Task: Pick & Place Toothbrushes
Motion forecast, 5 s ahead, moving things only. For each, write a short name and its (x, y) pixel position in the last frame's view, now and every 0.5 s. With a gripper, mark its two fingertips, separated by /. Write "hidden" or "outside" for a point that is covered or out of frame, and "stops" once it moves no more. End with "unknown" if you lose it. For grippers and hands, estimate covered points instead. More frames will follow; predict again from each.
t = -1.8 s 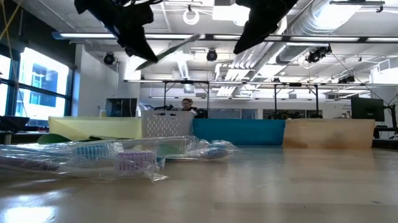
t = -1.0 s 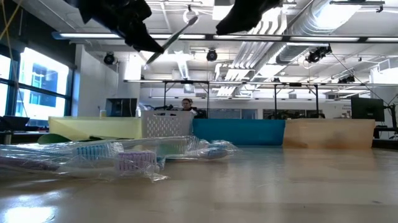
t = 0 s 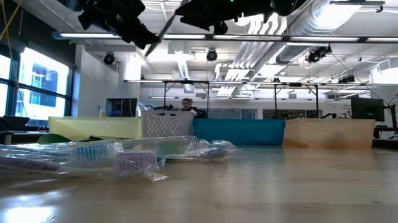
wrapped green toothbrush: (163, 32) (164, 32) (166, 28) (166, 29) (167, 31) (174, 41) (181, 51) (181, 84) (187, 104) (186, 106) (186, 109)
robot's left gripper: (160, 41)/(159, 41) (160, 41)/(159, 41) (160, 42)/(159, 41) (160, 42)/(159, 41) (161, 45)/(158, 42) (162, 46)/(157, 42) (156, 33)/(152, 30) (148, 26)/(143, 23) (146, 34)/(142, 31) stops
robot's right gripper: (177, 11)/(181, 18) (178, 3)/(182, 10) (174, 15)/(176, 18) (174, 13)/(174, 13) (174, 15)/(174, 15) (175, 24)/(175, 24) (182, 36)/(182, 36) (182, 73)/(182, 73) (187, 92)/(187, 92) (183, 88)/(188, 90) (180, 87)/(186, 91)

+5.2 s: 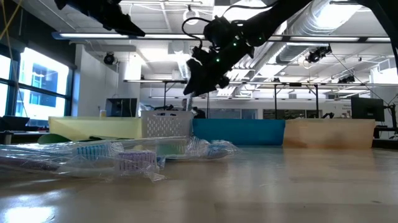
wrapped green toothbrush: (188, 111) (166, 112) (157, 113) stops
robot's left gripper: (145, 36)/(141, 32) (145, 36)/(141, 32) (144, 36)/(140, 33) (142, 43)/(138, 40) (140, 67)/(138, 65) (145, 49)/(141, 48) (146, 38)/(143, 38) (150, 38)/(147, 39) (153, 32)/(150, 32) (156, 44)/(154, 43) (166, 54)/(163, 52)
robot's right gripper: (185, 92)/(191, 94) (167, 68)/(172, 70) (172, 62)/(177, 64) (178, 57)/(178, 57) (183, 55)/(183, 55) (212, 50)/(212, 50) (251, 43)/(251, 43) (271, 61)/(271, 61) (278, 66)/(278, 66) stops

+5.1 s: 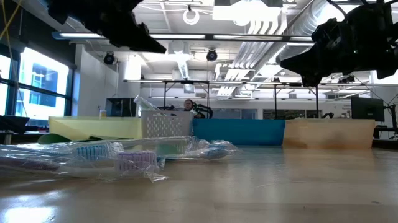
robot's left gripper: (166, 52)/(162, 50) (173, 35)/(169, 32) (170, 42)/(165, 38) (168, 40)/(162, 36) (173, 30)/(167, 25) (187, 24)/(180, 20) (186, 45)/(180, 41) (173, 70)/(166, 69) (164, 78)/(157, 77) stops
robot's right gripper: (280, 64)/(280, 64) (280, 63)/(280, 63) (280, 66)/(280, 66) (281, 67)/(281, 67) (282, 65)/(282, 66) (282, 66)/(282, 66) (282, 67)/(282, 67) (283, 71)/(283, 71) (283, 71)/(283, 71) stops

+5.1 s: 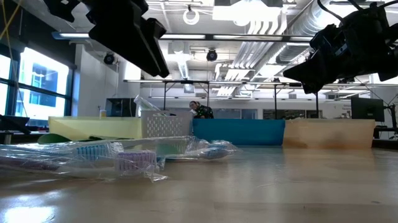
robot's left gripper: (167, 75)/(159, 74) (182, 61)/(177, 56) (163, 90)/(151, 85) (135, 120)/(121, 119) (130, 136)/(118, 136) (130, 152)/(118, 153) (128, 155)/(116, 156) (139, 149)/(127, 148) (138, 149)/(127, 148) (142, 149)/(131, 148) (140, 149)/(133, 148)

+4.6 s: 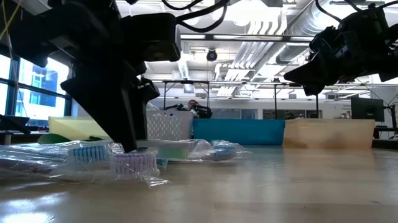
wrapped white toothbrush with green bristles: (118, 150) (118, 150) (119, 150) (123, 143) (142, 109) (161, 86) (129, 78) (146, 75) (178, 74) (200, 69) (188, 73)
robot's left gripper: (142, 149)/(132, 148) (140, 149)/(134, 148) (137, 149)/(136, 148) (136, 149)/(136, 149) (162, 105)/(162, 105) (190, 86)/(190, 87) (146, 75)/(146, 75) (162, 49)/(162, 49) (200, 53)/(200, 53) (211, 62)/(211, 62) (202, 59)/(202, 59)

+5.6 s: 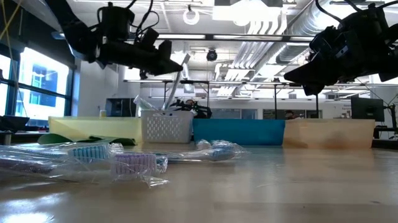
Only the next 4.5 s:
wrapped white toothbrush with green bristles: (175, 84) (174, 88) (176, 87) (182, 108) (176, 119) (176, 121) stops
robot's left gripper: (182, 68)/(182, 68) (180, 73)/(180, 73) (182, 68)/(182, 68) (189, 93)/(189, 93) (182, 103)/(184, 103) (178, 99)/(186, 97) (177, 93)/(187, 88) (182, 90)/(192, 87) (199, 66)/(209, 64) (219, 37)/(227, 35)

